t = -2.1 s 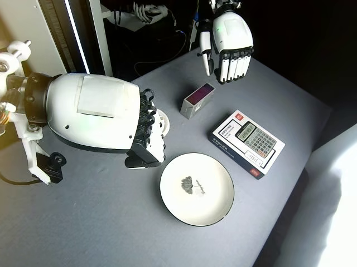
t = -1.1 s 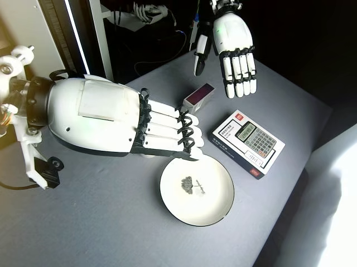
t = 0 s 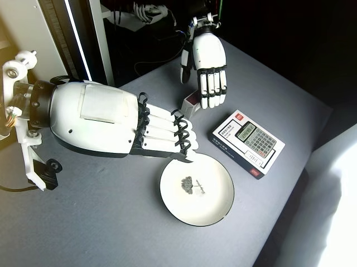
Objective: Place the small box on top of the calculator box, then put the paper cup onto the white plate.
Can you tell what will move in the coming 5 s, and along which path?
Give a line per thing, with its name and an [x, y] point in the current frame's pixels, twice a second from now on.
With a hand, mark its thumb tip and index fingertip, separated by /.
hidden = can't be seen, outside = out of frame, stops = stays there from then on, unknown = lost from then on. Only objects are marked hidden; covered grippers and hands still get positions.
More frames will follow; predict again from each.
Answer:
small grey box with purple side: [198, 101] [198, 101] [196, 100] [195, 97] [200, 98] [219, 107] [230, 115] [235, 121] [240, 127] stops
left robot hand: [126, 99]/[191, 126] [126, 99]/[191, 126] [126, 99]/[191, 126] [128, 97]/[194, 119] [126, 95]/[185, 102] [127, 95]/[181, 98] [128, 95]/[181, 97] [129, 95]/[182, 98] [131, 95]/[182, 98] [134, 95]/[185, 97] [137, 96]/[189, 96]
right robot hand: [184, 82]/[204, 107] [191, 88]/[211, 112] [195, 90]/[204, 111] [195, 89]/[201, 106] [200, 90]/[206, 108] [221, 96]/[227, 115] [232, 103]/[239, 122] [238, 109]/[244, 129] [243, 115]/[249, 135] [234, 112]/[256, 136] [225, 109]/[263, 138]

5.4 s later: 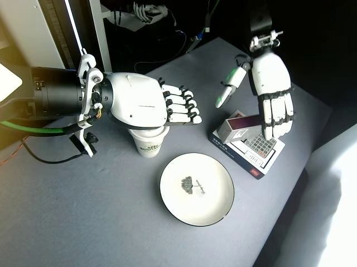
white paper cup: [150, 134] [150, 134] [150, 134] [150, 134] [150, 134] [150, 134] [148, 135] [158, 139] [171, 144] [185, 149] hidden
left robot hand: [139, 97]/[191, 96] [138, 99]/[188, 98] [136, 102]/[183, 103] [137, 105]/[182, 105] [136, 108]/[180, 107] [137, 112]/[181, 109] [137, 117]/[171, 114] [149, 122]/[178, 119] [163, 126]/[193, 123] [177, 131]/[209, 127] [206, 142]/[237, 139]
right robot hand: [218, 106]/[268, 139] [199, 82]/[245, 117] [181, 58]/[215, 92] [175, 49]/[204, 81] [176, 49]/[202, 83] [176, 49]/[201, 83] [178, 50]/[204, 84] [180, 51]/[204, 84] [180, 52]/[205, 85] stops

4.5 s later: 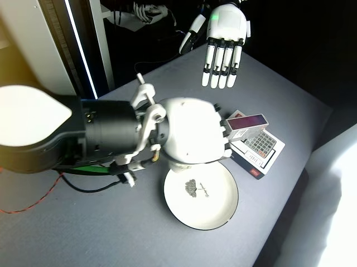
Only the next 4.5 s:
left robot hand: [177, 131]/[209, 127] [206, 142]/[237, 139] [212, 154]/[243, 151] [206, 162]/[234, 160] [204, 166]/[233, 164] [202, 165]/[233, 162] [199, 162]/[241, 156] [195, 161]/[248, 156] [199, 154]/[257, 146] [204, 147]/[267, 137]

